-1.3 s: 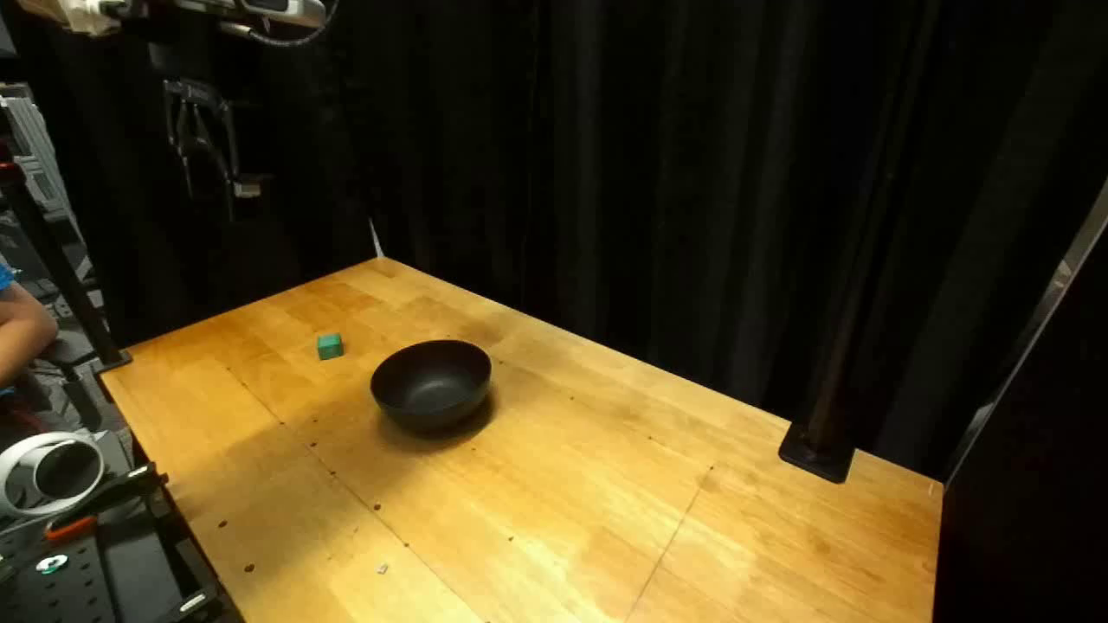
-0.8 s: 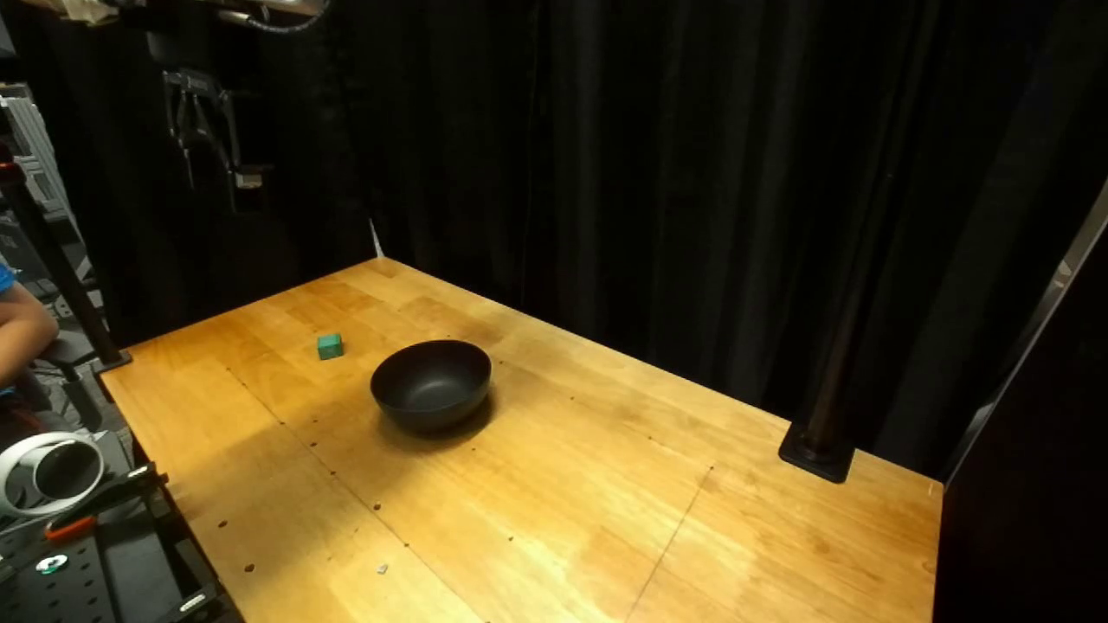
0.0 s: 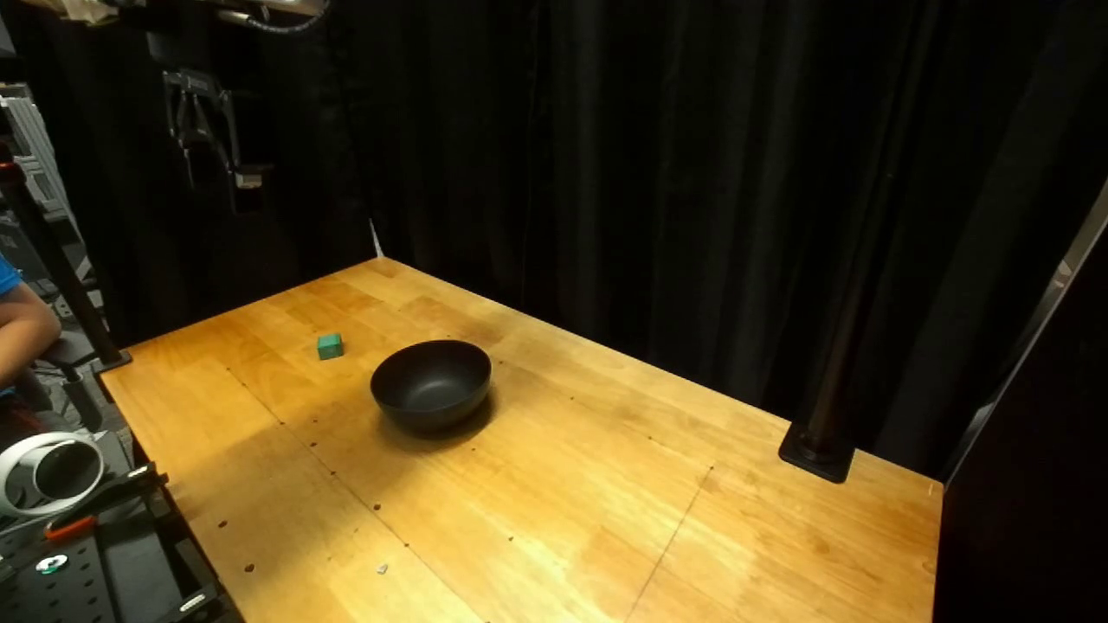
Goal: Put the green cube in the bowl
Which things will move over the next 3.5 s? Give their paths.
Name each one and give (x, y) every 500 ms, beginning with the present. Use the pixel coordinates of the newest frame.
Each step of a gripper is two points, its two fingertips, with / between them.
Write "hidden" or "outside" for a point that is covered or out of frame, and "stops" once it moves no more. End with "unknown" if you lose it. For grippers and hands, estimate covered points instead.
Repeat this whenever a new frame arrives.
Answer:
robot gripper: (248, 209)/(196, 189) (252, 221)/(202, 200) (289, 263)/(244, 244) (301, 310)/(264, 293) (303, 336)/(272, 321) (315, 340)/(290, 327) (328, 343)/(308, 334) (338, 346)/(322, 339)

